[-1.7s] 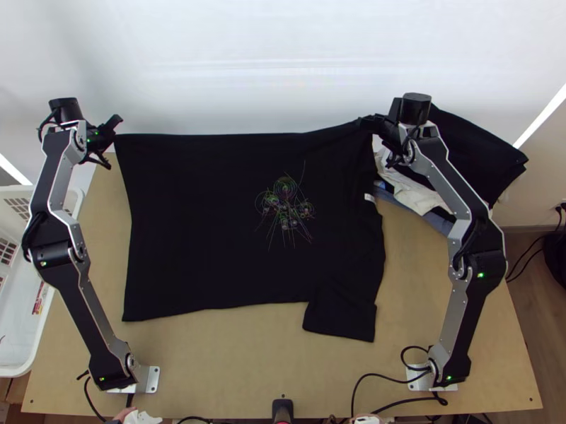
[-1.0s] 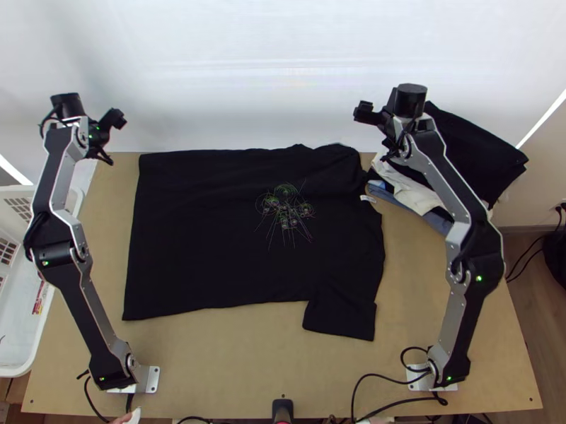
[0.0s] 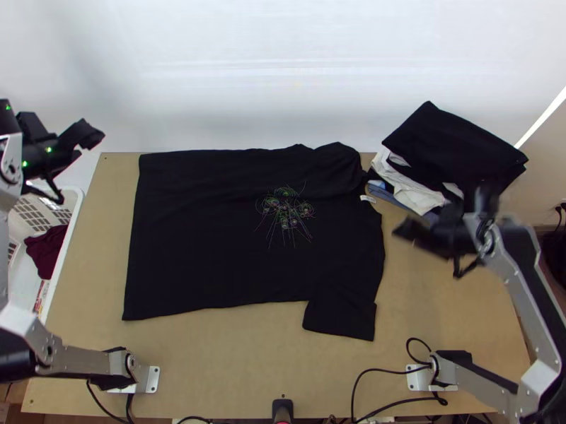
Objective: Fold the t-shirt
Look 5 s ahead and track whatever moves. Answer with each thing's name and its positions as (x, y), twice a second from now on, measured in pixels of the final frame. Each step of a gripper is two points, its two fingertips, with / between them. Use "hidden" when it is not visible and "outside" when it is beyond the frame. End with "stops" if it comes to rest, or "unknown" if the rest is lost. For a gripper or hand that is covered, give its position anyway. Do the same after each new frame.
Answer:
robot's left gripper: (92, 140)/(92, 140) (92, 156)/(92, 156) (83, 158)/(83, 158) (84, 159)/(84, 159) (80, 162)/(80, 162) (101, 206)/(101, 206) (118, 276)/(118, 276) (127, 310)/(127, 310) (125, 319)/(125, 319) (127, 317)/(127, 317) (126, 289)/(126, 289)
robot's right gripper: (404, 234)/(404, 234) (383, 292)/(383, 292) (372, 295)/(372, 295) (371, 288)/(371, 288) (372, 289)/(372, 289) (367, 288)/(367, 288) (370, 288)/(370, 288) (371, 287)/(371, 287) (372, 284)/(372, 284) (373, 283)/(373, 283) (383, 273)/(383, 273)

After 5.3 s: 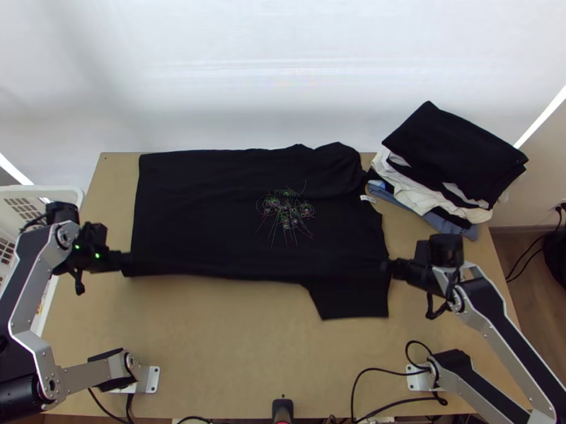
black t-shirt with graphic print: (265, 220) (259, 176) (252, 132) (252, 104) (271, 127) (282, 217) (274, 276) (267, 291) (265, 273) (262, 254) (261, 246)
robot's left gripper: (124, 264)/(124, 264) (93, 192)/(93, 192) (42, 115)/(42, 115) outside outside outside (26, 202)/(57, 180) (97, 215)/(120, 196) (107, 193)/(131, 175) (102, 169)/(126, 151) (115, 176)/(132, 165)
robot's right gripper: (388, 260)/(388, 260) (408, 184)/(408, 184) (445, 78)/(445, 78) outside outside outside (475, 156)/(475, 156) (410, 184)/(410, 184) (398, 156)/(398, 156) (385, 138)/(385, 138) (382, 137)/(382, 137)

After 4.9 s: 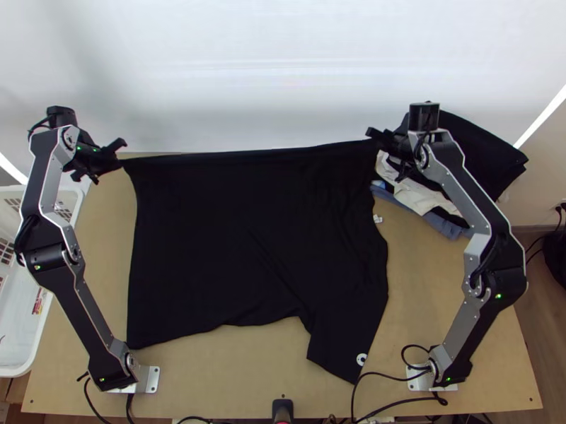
black t-shirt with graphic print: (261, 244) (263, 254) (264, 262) stops
robot's left gripper: (108, 173)/(131, 156) (120, 189)/(129, 184) (112, 216)/(139, 200) (121, 235)/(148, 220) (133, 233)/(133, 233) (108, 226)/(108, 226) (115, 224)/(115, 224) (118, 224)/(118, 224) (123, 236)/(123, 236) (126, 307)/(126, 307) (131, 332)/(131, 332)
robot's right gripper: (381, 136)/(381, 136) (375, 155)/(375, 155) (372, 175)/(372, 175) (374, 198)/(374, 198) (381, 208)/(381, 208) (400, 238)/(400, 238) (391, 301)/(391, 301) (385, 308)/(385, 308) (379, 309)/(379, 309) stops

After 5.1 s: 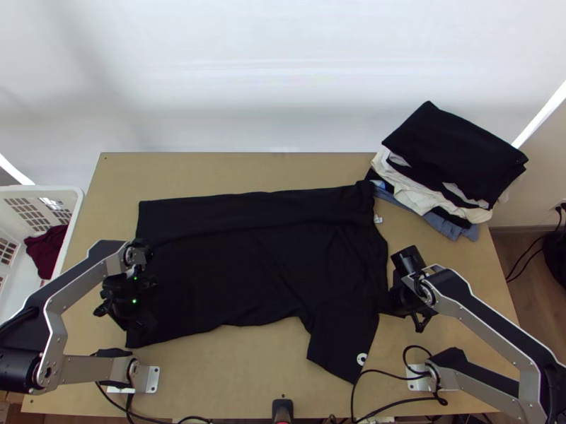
black t-shirt with graphic print: (264, 264) (264, 264) (265, 264) (267, 258) (265, 246) (264, 233) (263, 221) stops
robot's left gripper: (133, 333)/(133, 333) (132, 338)/(132, 338) (131, 344)/(131, 344) (136, 322)/(136, 322) (124, 276)/(153, 286) (115, 255)/(146, 261) (111, 220)/(143, 223) (131, 202)/(131, 202) (114, 174)/(114, 174) (123, 217)/(123, 217) (141, 227)/(141, 227)
robot's right gripper: (376, 308)/(376, 308) (375, 307)/(375, 307) (381, 305)/(381, 305) (400, 300)/(400, 300) (394, 264)/(394, 264) (393, 221)/(393, 221) (393, 182)/(393, 182) (388, 170)/(388, 170) (425, 111)/(425, 111) (431, 122)/(431, 122) (445, 93)/(445, 93)

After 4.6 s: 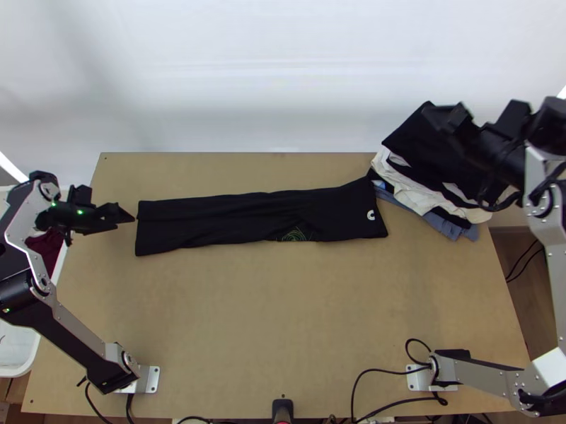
black t-shirt with graphic print: (264, 218) (264, 218) (260, 218) (250, 218) (240, 218) (238, 216) (252, 215) (261, 215) stops
robot's left gripper: (125, 221)/(125, 221) (146, 225)/(146, 225) (162, 220)/(162, 220) (96, 226)/(96, 226) (135, 204)/(135, 204) (201, 188)/(201, 188) (251, 185)/(251, 185) (290, 193)/(290, 193) (294, 183)/(294, 183) (226, 125)/(226, 125) (119, 86)/(119, 86)
robot's right gripper: (432, 115)/(432, 115) (446, 92)/(446, 92) (448, 90)/(448, 90) (446, 94)/(446, 94) (438, 105)/(438, 105) (437, 105)/(437, 105) (429, 114)/(429, 114) (413, 126)/(413, 126) (371, 160)/(371, 160) (327, 192)/(327, 192) (318, 206)/(318, 206)

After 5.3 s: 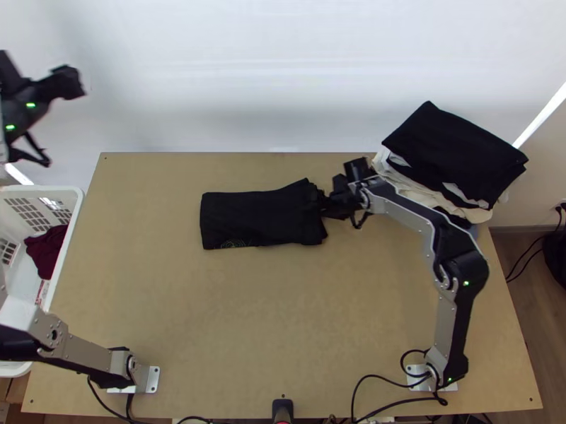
black t-shirt with graphic print: (265, 217) (263, 200) (310, 142) (401, 74) (443, 72) (455, 100) (460, 126) (463, 137) (462, 141) (453, 142) (453, 141)
robot's left gripper: (60, 73)/(60, 73) (7, 75)/(7, 75) outside outside (2, 70)/(2, 70) (6, 71)/(6, 71) (16, 71)/(16, 71) (17, 71)/(17, 71) (17, 71)/(17, 71) (11, 69)/(11, 69) (11, 69)/(11, 69)
robot's right gripper: (307, 209)/(307, 209) (270, 204)/(270, 204) (312, 103)/(312, 103) (422, 26)/(422, 26) (473, 22)/(473, 22) (478, 70)/(478, 70) (500, 106)/(500, 106) (542, 134)/(542, 134) outside (504, 117)/(504, 117) (514, 120)/(514, 120)

